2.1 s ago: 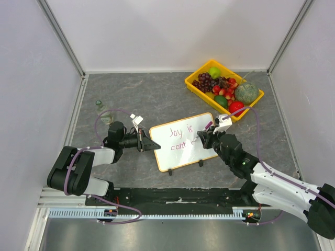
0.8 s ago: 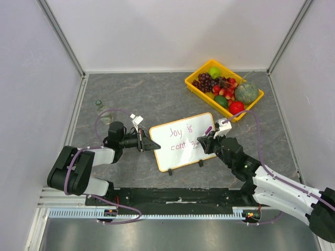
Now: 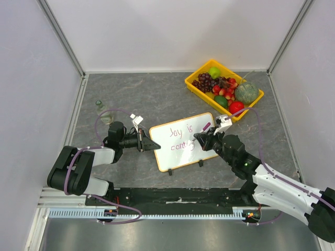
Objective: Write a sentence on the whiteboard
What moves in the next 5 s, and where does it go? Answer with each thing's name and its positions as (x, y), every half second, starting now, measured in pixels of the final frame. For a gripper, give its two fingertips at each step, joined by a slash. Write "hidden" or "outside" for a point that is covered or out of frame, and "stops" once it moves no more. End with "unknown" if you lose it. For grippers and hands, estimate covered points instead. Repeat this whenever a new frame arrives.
white marker with magenta cap: (200, 133) (205, 129) (206, 129) (206, 130) (207, 132) (206, 128) (205, 127) (208, 126) (209, 128) (208, 129) (209, 131)
robot's right gripper: (196, 134)/(196, 134) (202, 129)/(202, 129) (204, 128)/(204, 128) (203, 129)/(203, 129) (204, 132)/(204, 132) (203, 126)/(203, 126) (202, 127)/(202, 127) (205, 125)/(205, 125) (207, 128)/(207, 128) (206, 129)/(206, 129) (206, 131)/(206, 131)

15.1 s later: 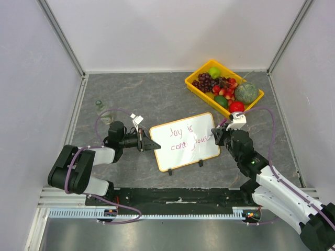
white marker with magenta cap: (217, 129) (215, 130) (215, 128) (216, 126) (216, 127) (215, 139) (214, 155) (214, 166) (212, 171) stops
robot's left gripper: (160, 147)/(160, 147) (160, 147)/(160, 147) (160, 147)/(160, 147) (160, 147)/(160, 147) (160, 146)/(160, 146) (152, 140)/(158, 144) (141, 132)/(151, 134) (136, 120)/(146, 121) (136, 121)/(146, 122) (135, 122)/(146, 122) (124, 129)/(138, 126)
robot's right gripper: (214, 129)/(214, 129) (212, 130)/(212, 130) (212, 128)/(212, 128) (212, 125)/(212, 125) (212, 127)/(212, 127) (211, 134)/(211, 134) (209, 154)/(209, 154) (210, 167)/(210, 167) (206, 164)/(218, 167) (208, 146)/(223, 147) (224, 122)/(243, 121)

